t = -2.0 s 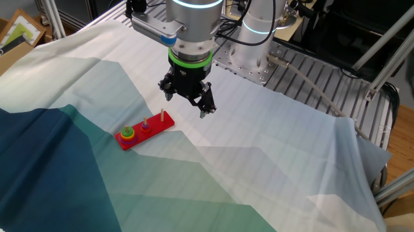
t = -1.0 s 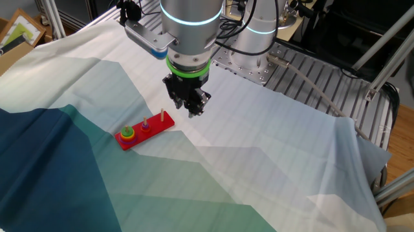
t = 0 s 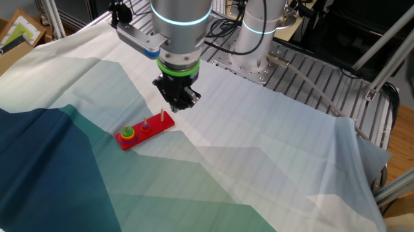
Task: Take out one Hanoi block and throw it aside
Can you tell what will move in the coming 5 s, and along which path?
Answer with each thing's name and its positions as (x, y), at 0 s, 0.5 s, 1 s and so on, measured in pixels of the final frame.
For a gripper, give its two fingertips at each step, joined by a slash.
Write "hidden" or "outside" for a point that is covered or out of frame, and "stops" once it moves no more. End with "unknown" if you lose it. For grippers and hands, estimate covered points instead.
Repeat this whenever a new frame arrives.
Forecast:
gripper: (173, 114)/(173, 114) (165, 113)/(165, 113) (161, 113)/(161, 113) (162, 113)/(162, 113) (162, 113)/(162, 113) (161, 114)/(161, 114) (162, 113)/(162, 113) (156, 114)/(156, 114) (141, 116)/(141, 116) (124, 120)/(124, 120) (121, 122)/(121, 122)

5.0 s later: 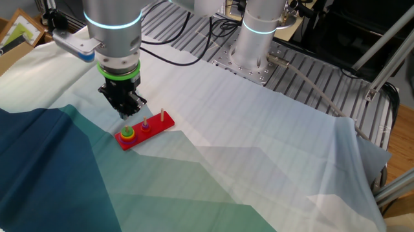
gripper: (121, 122)/(121, 122) (123, 121)/(123, 121) (122, 121)/(122, 121) (122, 122)/(122, 122) (123, 121)/(123, 121) (123, 121)/(123, 121) (122, 122)/(122, 122) (115, 128)/(115, 128) (115, 127)/(115, 127) (119, 130)/(113, 126) (124, 132)/(113, 125)

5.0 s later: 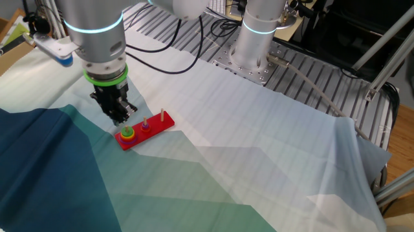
gripper: (122, 132)/(113, 125) (124, 133)/(114, 125) (125, 134)/(115, 127) (125, 136)/(115, 128) (125, 138)/(115, 131) (125, 139)/(115, 132) (127, 140)/(118, 133) stops

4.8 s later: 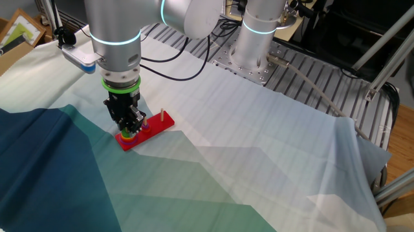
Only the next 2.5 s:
green Hanoi disc: (128, 132) (131, 128) (133, 124) (136, 123) (145, 132) (155, 140)
gripper: (126, 140)/(119, 135) (127, 138)/(119, 132) (129, 127)/(121, 122) (143, 129)/(136, 122) (156, 133)/(150, 126) (156, 137)/(149, 127)

